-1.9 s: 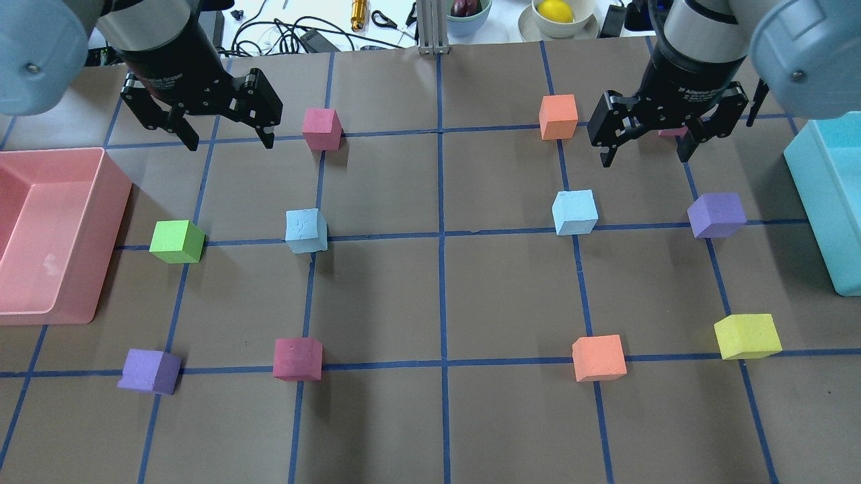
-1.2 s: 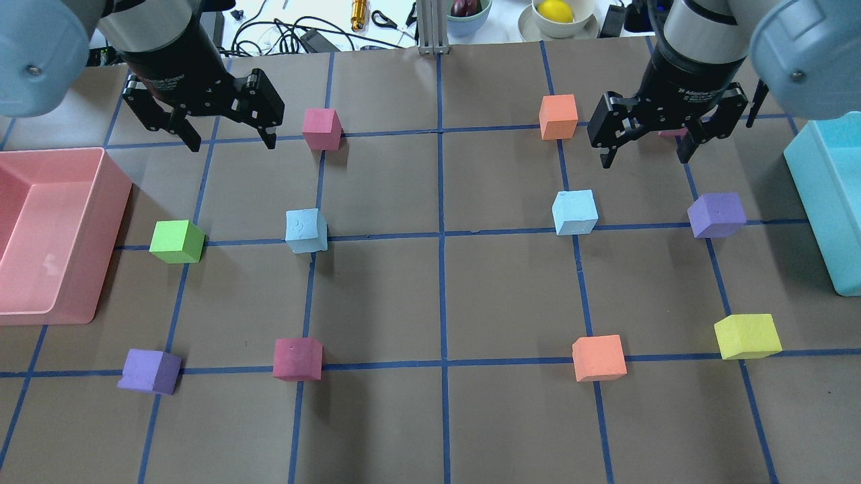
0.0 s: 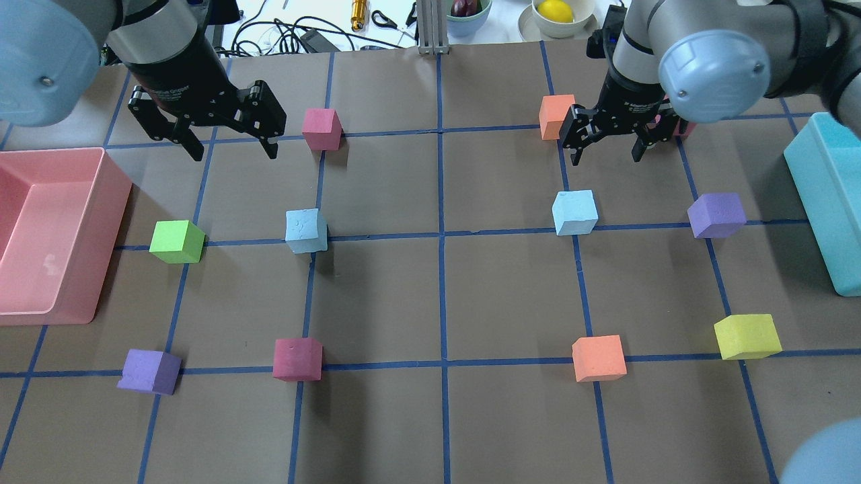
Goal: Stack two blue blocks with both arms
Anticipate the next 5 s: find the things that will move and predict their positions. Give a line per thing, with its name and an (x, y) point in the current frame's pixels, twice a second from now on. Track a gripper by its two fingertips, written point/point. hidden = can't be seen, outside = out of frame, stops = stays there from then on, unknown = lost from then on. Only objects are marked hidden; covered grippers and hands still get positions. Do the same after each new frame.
light blue block: (574, 212) (574, 212) (574, 212) (574, 212) (570, 210) (561, 206) (494, 231) (447, 260) (439, 276) stops
robot's left gripper: (204, 156)/(272, 153) (203, 152)/(271, 149) (202, 151)/(269, 148) (202, 150)/(269, 147) (202, 151)/(269, 147) (202, 151)/(269, 147) (202, 151)/(269, 148) (202, 151)/(269, 148) (202, 152)/(270, 149) (217, 161)/(281, 159) (248, 183)/(303, 182)
robot's right gripper: (577, 161)/(633, 158) (564, 175)/(615, 172) (558, 190)/(606, 187) (555, 207)/(601, 204) (554, 209)/(593, 207) (548, 202)/(575, 202) (479, 224)/(508, 226) (431, 255)/(460, 258) (425, 270)/(453, 274) (426, 276)/(455, 279) (424, 274)/(469, 279)

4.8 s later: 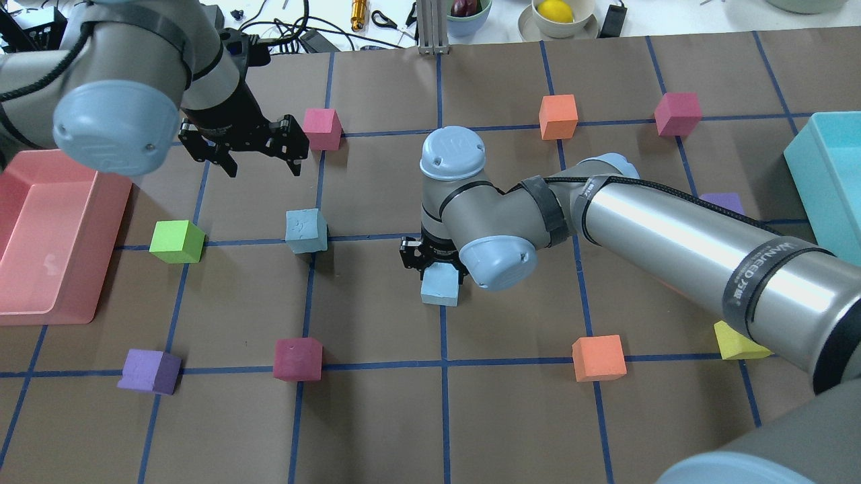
light blue block: (307, 230) (307, 230) (307, 230) (310, 231) (322, 221) (373, 224) (425, 250) (441, 265) stops
robot's left gripper: (237, 172)/(296, 170) (265, 209)/(316, 208) (278, 220)/(326, 220) (287, 230)/(329, 229) (298, 223)/(324, 223) (356, 221)/(385, 222) (417, 253)/(443, 255) (428, 266)/(454, 267) (428, 272)/(454, 273) (427, 274)/(454, 276) (410, 256)/(464, 258)
robot's right gripper: (426, 276)/(460, 279) (427, 265)/(475, 270) (466, 221)/(519, 227) (527, 180)/(585, 183) (549, 135)/(612, 138) (559, 138)/(624, 138) (583, 135)/(650, 133) (609, 139)/(678, 136) (610, 147)/(680, 145) stops

